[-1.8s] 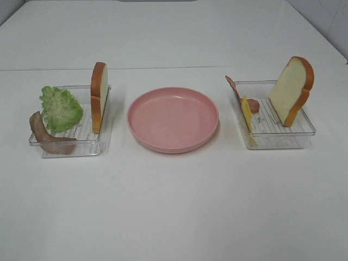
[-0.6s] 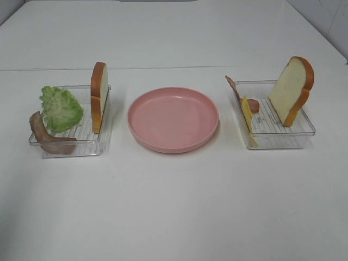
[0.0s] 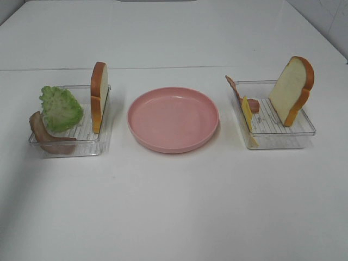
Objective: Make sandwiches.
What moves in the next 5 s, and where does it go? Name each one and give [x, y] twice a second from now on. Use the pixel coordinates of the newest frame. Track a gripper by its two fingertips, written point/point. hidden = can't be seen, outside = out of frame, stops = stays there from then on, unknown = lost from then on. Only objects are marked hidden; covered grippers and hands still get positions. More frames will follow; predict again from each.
white bread slice: [99, 97] [99, 97] [99, 97] [96, 98] [94, 99] [91, 101] [90, 100] [89, 86] [119, 88] [151, 91] [171, 99]
left gripper: outside [36, 45]/[88, 45] [57, 71]/[107, 78] [65, 78]/[103, 83] [73, 85]/[100, 89] [80, 92]/[96, 94] [80, 91]/[93, 93] [77, 75]/[90, 78] [106, 78]/[120, 80] [138, 83]/[151, 83] [156, 92]/[170, 91]

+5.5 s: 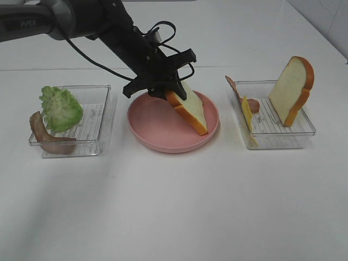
white bread slice: [187, 107] [184, 109] [182, 111] [178, 114] [174, 116] stops
left gripper: [171, 101]/[185, 99] [167, 109]/[190, 102] [163, 117]/[195, 104] [141, 85]/[177, 77] [119, 52]/[159, 49] [62, 38]/[107, 38] [12, 46]/[50, 47] [6, 69]/[41, 72] [17, 92]/[54, 96] [30, 96]/[51, 98] [43, 100]/[49, 101]

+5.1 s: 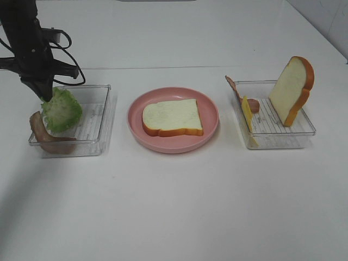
green lettuce leaf: [61, 110] [60, 108] [57, 70] [117, 47] [179, 71] [198, 91] [191, 103] [180, 108] [174, 110] [172, 112] [171, 112]
left gripper: [45, 101]/[48, 101] [46, 98]/[50, 98] [51, 63]/[54, 63] [107, 40]/[110, 39] [170, 64]/[173, 63] [192, 84]/[195, 83] [181, 93]/[185, 93] [166, 97]/[170, 97] [155, 98]/[171, 98] [129, 86]/[168, 92] [82, 86]/[125, 92]

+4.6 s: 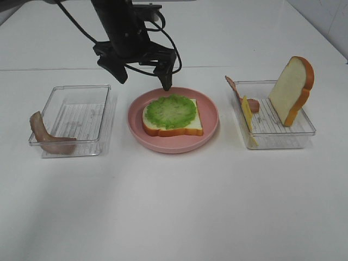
brown bacon strip: [49, 138] [49, 138] [49, 138] [49, 138] [49, 138] [50, 138] [50, 138] [50, 139] [47, 130] [41, 115] [74, 74]
left gripper: [123, 83]/[167, 90] [72, 87]/[114, 92] [20, 90]/[61, 93] [0, 107]/[47, 114] [6, 121]/[58, 126] [14, 123]/[58, 126] [21, 125]/[50, 127] [29, 126]/[43, 127] [31, 119]/[37, 119] [28, 105]/[33, 105] [64, 65]/[68, 64]

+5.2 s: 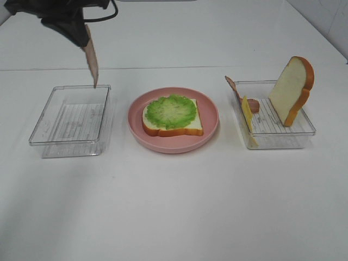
brown bacon strip: [91, 55] [135, 69] [179, 83] [202, 93] [192, 100] [176, 105] [174, 108] [169, 111] stops
left gripper: [82, 47]/[85, 46] [128, 58]/[131, 57] [174, 70]/[177, 69] [196, 81]/[199, 80] [182, 92]/[185, 92] [157, 97]/[161, 97] [156, 101]/[159, 101] [136, 79]/[173, 86] [71, 60]/[112, 65] [0, 44]/[37, 44] outside

